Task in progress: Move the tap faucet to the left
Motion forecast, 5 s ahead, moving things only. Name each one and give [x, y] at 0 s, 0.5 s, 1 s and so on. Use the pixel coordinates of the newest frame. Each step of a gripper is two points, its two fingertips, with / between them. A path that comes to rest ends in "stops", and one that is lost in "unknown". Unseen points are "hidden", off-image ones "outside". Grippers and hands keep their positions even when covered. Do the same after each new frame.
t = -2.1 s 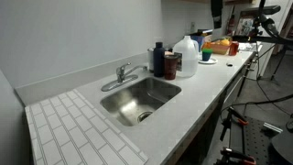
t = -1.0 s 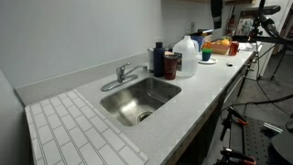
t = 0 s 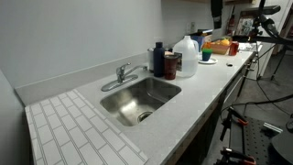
gripper: [219, 25]/[218, 29] [218, 25]/[216, 29] [210, 17]/[206, 19] outside outside [188, 17]/[177, 19] [185, 30]/[174, 33] [185, 29]/[174, 32] [170, 40]/[159, 43] [161, 56]/[151, 60] [159, 66]/[149, 71]

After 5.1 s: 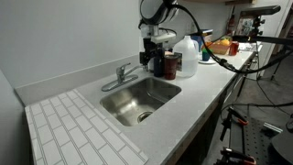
chrome faucet spout: [135, 70] [133, 70] [131, 71] [125, 72] [117, 74] [111, 75] [106, 74] [103, 74] stops
gripper: [158, 66]/[147, 71] [158, 66]/[147, 70] [152, 66]/[142, 71] [143, 68]/[132, 73] [134, 71]/[123, 76] [122, 75]/[110, 81] [110, 78]/[96, 84] [103, 77]/[88, 84] [103, 77]/[88, 84] [112, 72]/[98, 78] [127, 62]/[113, 68]

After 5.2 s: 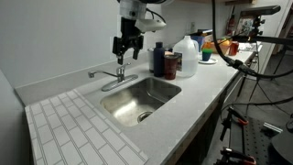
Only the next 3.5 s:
gripper: [135, 58]/[121, 63] [148, 53]/[135, 58] [150, 52]/[138, 57] stops

